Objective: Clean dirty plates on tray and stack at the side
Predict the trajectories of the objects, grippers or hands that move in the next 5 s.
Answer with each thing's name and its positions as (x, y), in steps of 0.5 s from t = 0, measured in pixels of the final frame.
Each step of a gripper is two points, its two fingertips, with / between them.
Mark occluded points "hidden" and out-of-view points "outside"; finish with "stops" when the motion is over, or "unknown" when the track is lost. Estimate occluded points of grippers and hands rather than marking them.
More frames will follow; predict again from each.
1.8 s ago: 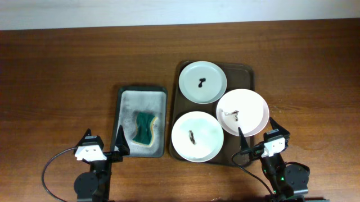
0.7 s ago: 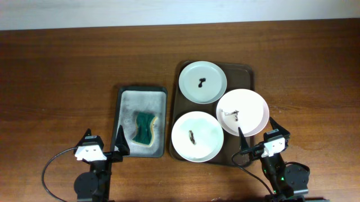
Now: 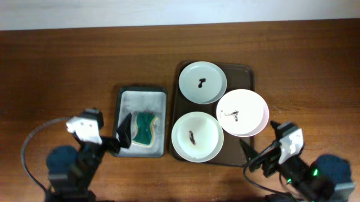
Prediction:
green and yellow sponge: (145, 129) (145, 129) (145, 129) (145, 130) (145, 131) (149, 123) (156, 104) (183, 126) (192, 136) (172, 124) (139, 120)
cream white plate: (197, 136) (197, 136) (197, 136) (197, 136) (198, 136) (198, 135) (200, 133) (198, 135) (196, 135) (195, 135) (208, 129)
robot's left gripper: (98, 109)/(130, 115) (115, 110)/(140, 109) (125, 109)/(153, 114) (141, 122)/(153, 123) (144, 130)/(144, 130) (144, 135)/(144, 135) (154, 107)/(154, 107) (204, 137)/(205, 137) (180, 135)/(180, 135) (173, 121)/(173, 121) (136, 120)/(138, 120)
robot's right gripper: (241, 139)/(270, 122) (223, 125)/(246, 120) (217, 140)/(227, 141) (222, 138)/(222, 138) (222, 139)/(222, 139) (222, 139)/(225, 139) (224, 134)/(224, 134) (225, 138)/(225, 138) (222, 139)/(222, 139) (222, 140)/(222, 140) (231, 122)/(231, 122)

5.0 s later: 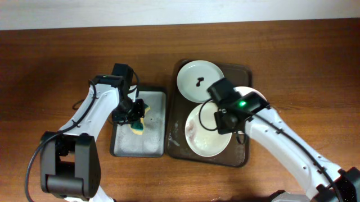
green and yellow sponge: (139, 120) (144, 125) stops
cream white plate: (208, 129) (206, 121) (205, 119) (205, 117) (205, 116) (208, 122) (211, 129) (216, 114) (211, 107) (263, 93) (290, 104)
robot's left gripper: (136, 120)/(138, 120) (130, 123)/(149, 120) (129, 123)/(149, 120) (129, 123)/(149, 120) (129, 123)/(149, 120) (129, 124)/(150, 120) (128, 124)/(151, 120) (129, 125)/(151, 121) (128, 125)/(151, 121) (134, 124)/(153, 121) (135, 124)/(157, 121)
robot's right gripper: (231, 122)/(231, 122) (226, 114)/(226, 114) (228, 111)/(228, 111) (228, 111)/(228, 111) (220, 109)/(220, 109) (237, 109)/(250, 108) (230, 124)/(236, 124) (245, 105)/(245, 105) (233, 105)/(233, 105) (279, 103)/(279, 103) (320, 128)/(321, 130)

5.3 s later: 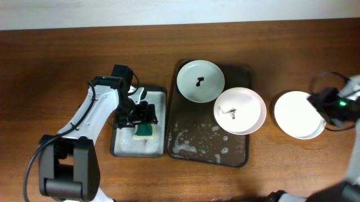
green and yellow sponge: (144, 125) (144, 125) (144, 125) (145, 125) (146, 127) (145, 128) (145, 129) (144, 124) (143, 121) (144, 125) (154, 109)
pale pink plate: (240, 111) (240, 111) (222, 125) (213, 133) stops
robot's left gripper: (136, 125)/(156, 122) (135, 123)/(157, 120) (135, 122)/(157, 120) (135, 123)/(153, 123) (136, 118)/(155, 116) (141, 120)/(144, 120) (143, 126)/(148, 125) (156, 106)/(156, 106) (142, 121)/(143, 121) (141, 125)/(144, 124) (153, 103)/(153, 103)
robot's right gripper: (303, 98)/(313, 107) (256, 109)/(264, 111) (250, 122)/(250, 122) (237, 118)/(247, 118) (239, 120)/(249, 120) (239, 122)/(250, 121) (240, 123)/(250, 123) (237, 127)/(246, 128) (234, 128)/(243, 129) stops

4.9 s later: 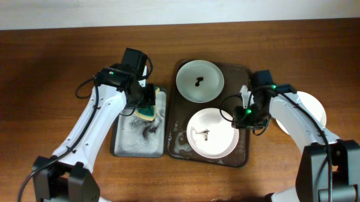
green and yellow sponge: (147, 106) (179, 121) (210, 136) (200, 131) (190, 126) (177, 123) (159, 123) (140, 122) (133, 122) stops
pale pink plate: (213, 133) (212, 131) (211, 130) (211, 129) (211, 128) (212, 125) (215, 121) (218, 116) (220, 113) (217, 113) (212, 113)
robot's left gripper: (147, 103)/(147, 103) (187, 111)/(187, 111) (210, 132)/(210, 132) (194, 122)/(194, 122) (212, 132)/(212, 132) (172, 107)/(172, 107) (134, 119)/(134, 119) stops
robot's right gripper: (233, 126)/(243, 126) (234, 130)/(234, 130) (234, 130)/(234, 130) (233, 132)/(233, 132) (235, 132)/(235, 132) (239, 134)/(240, 134) (250, 118)/(250, 118) (237, 111)/(238, 111) (237, 110)/(237, 110) (235, 109)/(235, 109) (227, 109)/(227, 109)

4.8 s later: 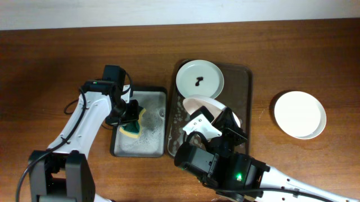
pale pink plate: (213, 113) (212, 113) (254, 102) (280, 108) (300, 113) stops
pale grey-green plate: (200, 81) (200, 81) (200, 81) (200, 81) (200, 81) (199, 80) (199, 79) (199, 80) (200, 83) (203, 92) (207, 110)
robot's right gripper: (228, 109)/(228, 109) (226, 109)/(226, 109) (279, 108)/(279, 108) (319, 125)/(326, 139) (254, 133)/(266, 137) (248, 147)/(250, 147) (254, 139)/(254, 139) (237, 103)/(261, 100) (218, 81)/(225, 82) (238, 88)/(238, 88) (233, 130)/(244, 131)

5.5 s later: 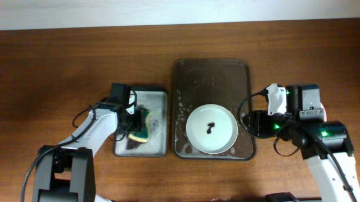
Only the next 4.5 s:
green and yellow sponge: (141, 126) (143, 127) (143, 132) (145, 129) (143, 131) (167, 130) (191, 129) (214, 128) (202, 118) (205, 121)
pale grey-green plate: (211, 128) (211, 128) (211, 128) (211, 128) (211, 128) (211, 126) (211, 124) (211, 122) stops
robot's left gripper: (132, 126)/(141, 125) (136, 123)/(147, 121) (135, 121)/(152, 121) (144, 134)/(144, 134) (137, 126)/(149, 126) (150, 105)/(150, 105) (202, 118)/(202, 118) (215, 127)/(215, 127) (205, 114)/(205, 114) (206, 117)/(206, 117)
robot's right gripper: (244, 119)/(260, 118) (243, 120)/(260, 119) (244, 121)/(260, 120) (244, 121)/(260, 120) (244, 122)/(260, 121) (242, 122)/(257, 124) (235, 126)/(235, 126) stops

